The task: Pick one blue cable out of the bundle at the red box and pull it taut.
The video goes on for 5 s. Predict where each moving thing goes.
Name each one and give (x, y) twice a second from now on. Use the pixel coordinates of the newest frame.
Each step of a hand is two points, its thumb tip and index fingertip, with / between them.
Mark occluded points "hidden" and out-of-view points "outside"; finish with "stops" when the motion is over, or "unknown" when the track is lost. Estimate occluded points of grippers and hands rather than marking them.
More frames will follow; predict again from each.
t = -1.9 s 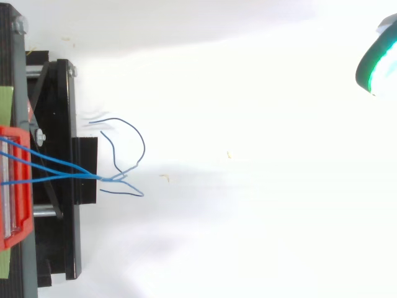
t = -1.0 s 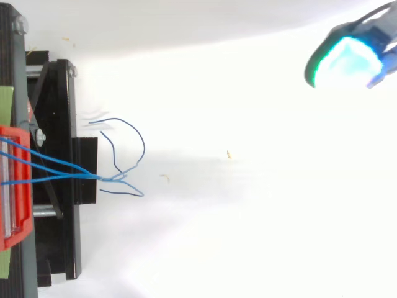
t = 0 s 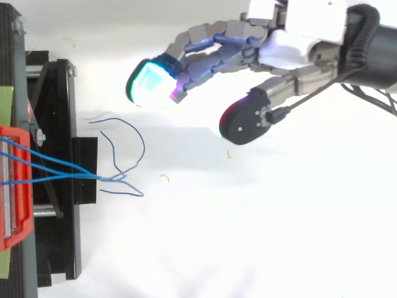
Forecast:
blue cable with curved end: (102, 177) (102, 177) (102, 177) (102, 177) (103, 178) (103, 183) (104, 186) (106, 186) (106, 182) stops
blue cable with bent end: (89, 171) (89, 171) (89, 171) (89, 171) (89, 172) (92, 177) (94, 181) (95, 181) (95, 178) stops
blue cable with hooked end: (92, 178) (92, 178) (92, 178) (92, 178) (92, 178) (95, 183) (98, 186) (99, 185) (100, 183) stops
five-fingered robot hand: (220, 129)/(142, 100) (179, 145)/(104, 113) (144, 162)/(75, 130) (133, 179)/(78, 154) (133, 191)/(90, 171) (129, 206)/(89, 189) (125, 216)/(89, 204) (121, 205)/(93, 205) (120, 201)/(94, 202) (114, 198)/(94, 201) (107, 199)/(91, 202)

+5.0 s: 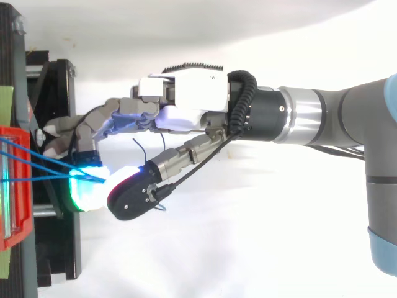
blue cable with curved end: (108, 180) (112, 178) (112, 169) (112, 166) (113, 161) (114, 155) (114, 148) (114, 138) (113, 131) (108, 122) (102, 111)
blue cable with bent end: (97, 178) (97, 176) (99, 168) (100, 165) (102, 161) (103, 154) (104, 147) (104, 136) (103, 130) (99, 120) (94, 109)
blue cable with hooked end: (102, 181) (103, 178) (107, 170) (108, 167) (110, 165) (113, 161) (114, 158) (115, 145) (113, 138) (108, 127) (103, 116)
five-fingered robot hand: (107, 199)/(91, 202) (110, 201)/(92, 200) (110, 188)/(95, 193) (107, 185)/(98, 191) (105, 181)/(100, 188) (103, 175)/(100, 186) (101, 169)/(100, 183) (104, 160)/(99, 168) (105, 154)/(98, 160) (102, 143)/(95, 146) (99, 131)/(93, 130)

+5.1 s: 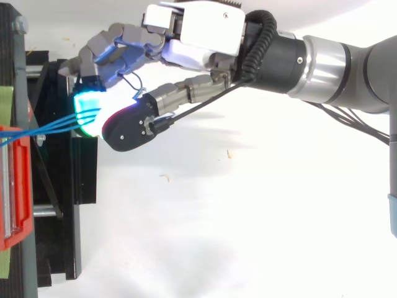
blue cable with curved end: (102, 112) (103, 149) (103, 156) stops
blue cable with bent end: (94, 110) (91, 145) (90, 157) stops
blue cable with hooked end: (103, 117) (101, 154) (98, 162) (96, 162) stops
five-fingered robot hand: (100, 132)/(93, 130) (100, 130)/(91, 125) (107, 137)/(97, 130) (113, 142)/(93, 127) (115, 166)/(91, 145) (114, 181)/(90, 161) (111, 178)/(89, 165) (109, 179)/(88, 167) (107, 181)/(86, 170) (105, 185)/(84, 174) (100, 181)/(83, 174)

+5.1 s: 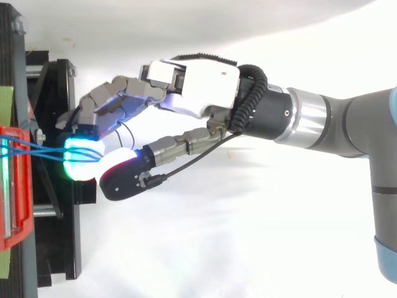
blue cable with curved end: (100, 155) (100, 153) (101, 154) (102, 155) (109, 158) (118, 154) (122, 152) (125, 155) (127, 158) stops
blue cable with bent end: (89, 155) (89, 155) (91, 156) (92, 158) (98, 159) (107, 155) (112, 154) (114, 156) (116, 159) stops
blue cable with hooked end: (95, 161) (96, 160) (99, 162) (101, 163) (107, 166) (119, 162) (125, 161) (127, 162) (130, 164) (128, 165) (125, 166)
five-fingered robot hand: (99, 180)/(82, 174) (104, 181)/(84, 169) (101, 180)/(84, 170) (99, 178)/(83, 171) (105, 179)/(94, 174) (113, 175)/(104, 170) (118, 175)/(109, 166) (121, 178)/(111, 165) (123, 181)/(114, 165) (122, 181)/(113, 166) (120, 181)/(113, 168)

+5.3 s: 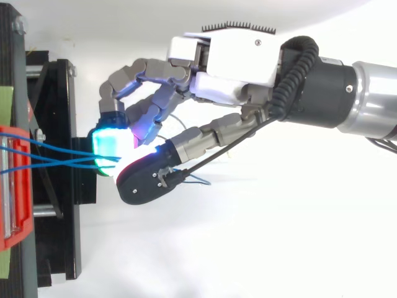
blue cable with curved end: (123, 159) (130, 157) (134, 156) (132, 155) (130, 155) (129, 154) (129, 154) (128, 151) (127, 148) (127, 146) (127, 144)
blue cable with bent end: (112, 160) (119, 160) (123, 159) (121, 158) (118, 157) (116, 156) (116, 157) (115, 155) (114, 154) (115, 152) (115, 151)
blue cable with hooked end: (124, 166) (136, 163) (144, 159) (140, 159) (137, 158) (134, 159) (133, 161) (130, 170) (127, 176) (129, 174) (132, 174)
five-fingered robot hand: (118, 181)/(112, 169) (116, 179)/(112, 168) (116, 179)/(111, 168) (117, 186)/(110, 170) (118, 192)/(108, 172) (117, 192)/(108, 173) (111, 182)/(110, 173) (113, 185)/(111, 173) (120, 197)/(111, 174) (113, 182)/(110, 174) (105, 170)/(110, 174)

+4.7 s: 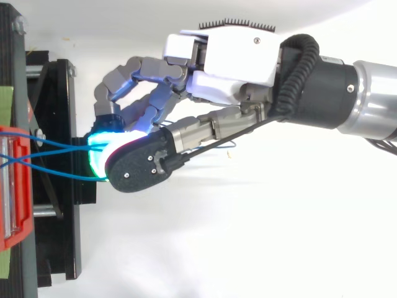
blue cable with curved end: (127, 144) (127, 144) (128, 147) (128, 145) (128, 146) (127, 146) (123, 143) (117, 142) stops
blue cable with bent end: (115, 150) (115, 151) (117, 161) (116, 158) (116, 162) (82, 178) (86, 173) (85, 175) stops
blue cable with hooked end: (131, 173) (132, 174) (133, 175) (132, 174) (134, 174) (66, 200) (88, 187) (87, 191) stops
five-fingered robot hand: (107, 169)/(110, 174) (104, 170)/(110, 174) (109, 181)/(112, 175) (103, 168)/(111, 175) (104, 176)/(110, 174) (122, 202)/(109, 174) (97, 155)/(109, 175) (99, 162)/(109, 174) (95, 156)/(104, 170) (91, 154)/(99, 166) (92, 160)/(98, 166)

